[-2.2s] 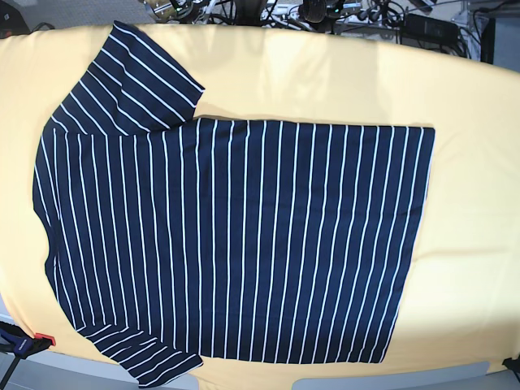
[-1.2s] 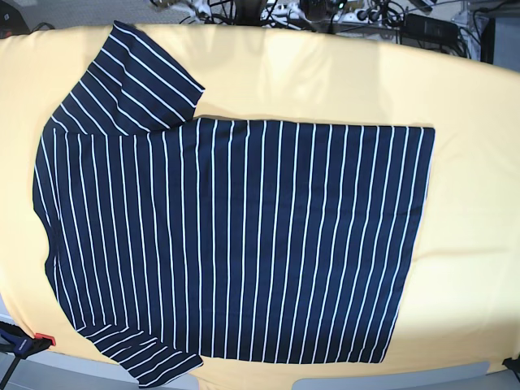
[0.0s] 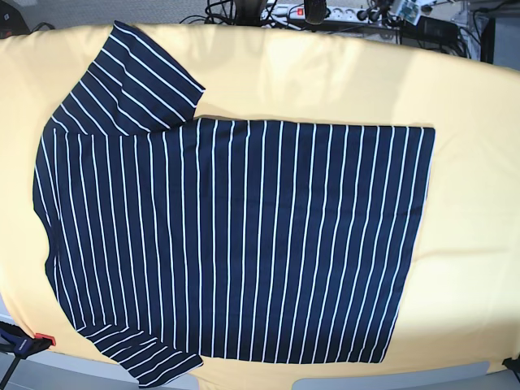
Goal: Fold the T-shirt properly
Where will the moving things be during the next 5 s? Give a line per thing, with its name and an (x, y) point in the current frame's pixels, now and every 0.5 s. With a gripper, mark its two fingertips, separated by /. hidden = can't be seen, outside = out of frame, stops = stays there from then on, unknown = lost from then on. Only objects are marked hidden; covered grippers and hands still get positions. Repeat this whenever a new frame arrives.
robot's left gripper: (381, 1)/(380, 1) (400, 64)/(400, 64) (442, 126)/(433, 107) (438, 148)/(429, 120) (432, 160)/(427, 132) (414, 149)/(414, 146) (422, 159)/(421, 157) stops
robot's right gripper: outside (90, 53)/(89, 54) (107, 88)/(106, 89) (107, 88)/(106, 89) (107, 88)/(106, 89) (136, 65)/(119, 80) (146, 49)/(124, 69) (149, 43)/(132, 57) (123, 77)/(122, 78) (153, 53)/(128, 77) (152, 44)/(128, 65)

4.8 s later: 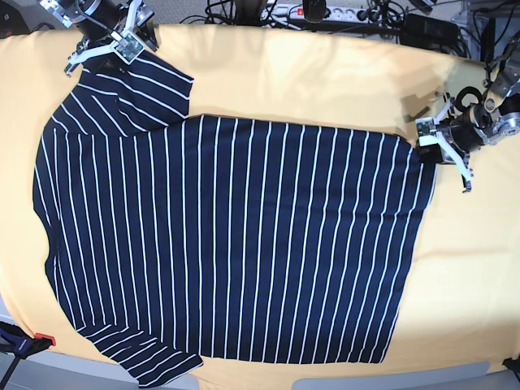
navy T-shirt with white stripes: (222, 225) (222, 225) (222, 226) (222, 226) (220, 203) (223, 184) (225, 176) (225, 179) (222, 197) (221, 207) (220, 210)
robot's left gripper: (421, 160)/(421, 158) (421, 160)/(421, 158) (421, 160)/(421, 158) (425, 162)/(425, 160) (434, 131)/(435, 128) (441, 89)/(441, 86) (438, 67)/(439, 65) (440, 78)/(441, 75) (449, 131)/(449, 129) (432, 139)/(432, 137) (420, 161)/(420, 158)
robot's right gripper: (158, 50)/(133, 73) (147, 48)/(123, 69) (126, 64)/(107, 81) (115, 73)/(113, 75) (87, 27)/(85, 29) (88, 10)/(86, 12) (88, 9)/(86, 11) (60, 47)/(58, 49) (70, 89)/(68, 91) (63, 119)/(62, 121) (73, 150)/(71, 153)

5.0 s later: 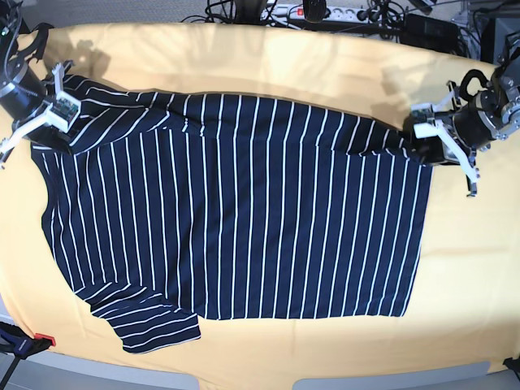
navy T-shirt with white stripes: (220, 210) (221, 214) (222, 217) (221, 219) stops
robot's left gripper: (420, 161)/(420, 158) (414, 184)/(413, 181) (412, 176)/(411, 173) (412, 176)/(411, 174) (419, 184)/(419, 182) (425, 198)/(424, 196) (430, 213)/(423, 192) (433, 210)/(424, 180) (419, 159)/(420, 127) (441, 162)/(442, 132) (425, 156)/(428, 128)
robot's right gripper: (73, 150)/(71, 153) (69, 170)/(67, 172) (93, 179)/(92, 181) (96, 204)/(94, 206) (99, 218)/(98, 221) (88, 220)/(87, 222) (80, 226)/(79, 228) (95, 207)/(79, 233) (92, 118)/(82, 146) (88, 108)/(77, 134) (91, 110)/(79, 136)

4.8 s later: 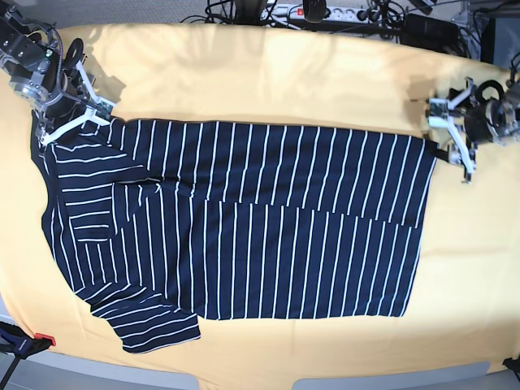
navy T-shirt with white stripes: (223, 222) (223, 222) (222, 222) (222, 222) (221, 222) (222, 220) (226, 211) (228, 190) (227, 156) (227, 146) (227, 146)
robot's left gripper: (429, 152)/(431, 124) (422, 168)/(424, 140) (421, 160)/(421, 158) (421, 160)/(421, 158) (420, 160)/(420, 158) (422, 160)/(422, 159) (428, 155)/(428, 153) (447, 100)/(447, 98) (435, 58)/(436, 56) (431, 65)/(443, 40) (420, 95)/(426, 66)
robot's right gripper: (88, 108)/(76, 135) (89, 109)/(77, 135) (71, 108)/(58, 133) (38, 108)/(26, 131) (55, 107)/(42, 131) (51, 108)/(39, 131) (46, 113)/(44, 116) (30, 73)/(30, 76) (29, 35)/(29, 38) (29, 17)/(26, 40) (33, 29)/(32, 54)

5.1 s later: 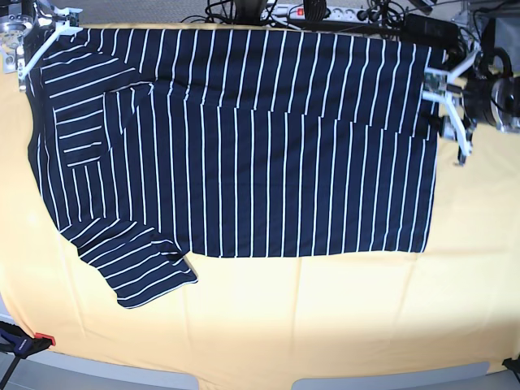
navy T-shirt with white stripes: (227, 146) (227, 146) (227, 146) (227, 146) (227, 146) (227, 146) (228, 148) (230, 150) (232, 152) (233, 156) (233, 171)
robot's left gripper: (420, 109)/(425, 79) (424, 146)/(427, 114) (433, 159)/(433, 127) (484, 251)/(467, 240) (432, 248)/(418, 250) (385, 243)/(375, 245) (403, 262)/(402, 262) (402, 267)/(401, 267) (400, 268)/(399, 268) (401, 269)/(399, 269) (393, 287)/(392, 286)
robot's right gripper: (32, 33)/(31, 58) (27, 58)/(26, 82) (20, 157)/(13, 180) (20, 197)/(7, 216) (21, 204)/(7, 223) (32, 197)/(18, 216) (69, 224)/(51, 240) (74, 257)/(57, 255) (96, 245)/(82, 241) (87, 248)/(85, 248) (75, 265)/(72, 265)

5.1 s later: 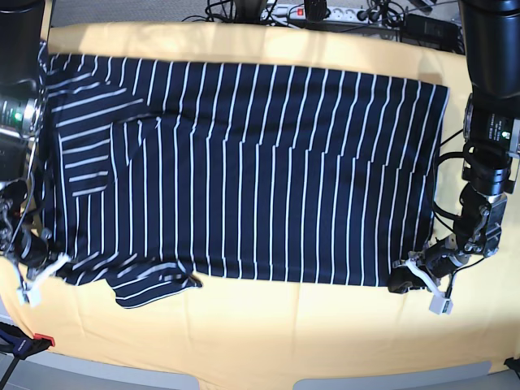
navy T-shirt with white stripes: (232, 175) (232, 183) (231, 179) (231, 170) (231, 169) (231, 167) (230, 165) (230, 163) (228, 156) (224, 149) (223, 146)
robot's left gripper: (391, 289)/(390, 289) (393, 297)/(392, 296) (376, 273)/(374, 273) (404, 266)/(403, 266) (420, 291)/(420, 291) (417, 254)/(416, 254) (415, 243)/(414, 243) (416, 244)/(415, 244) (422, 203)/(422, 202) (414, 147)/(414, 146) (414, 123)/(406, 111)
robot's right gripper: (71, 278)/(69, 277) (78, 281)/(76, 281) (66, 262)/(64, 262) (61, 253)/(59, 253) (63, 253)/(61, 253) (67, 241)/(65, 241) (67, 234)/(65, 234) (67, 235)/(65, 235) (67, 237)/(65, 237) (67, 234)/(65, 234) (69, 237)/(57, 237)

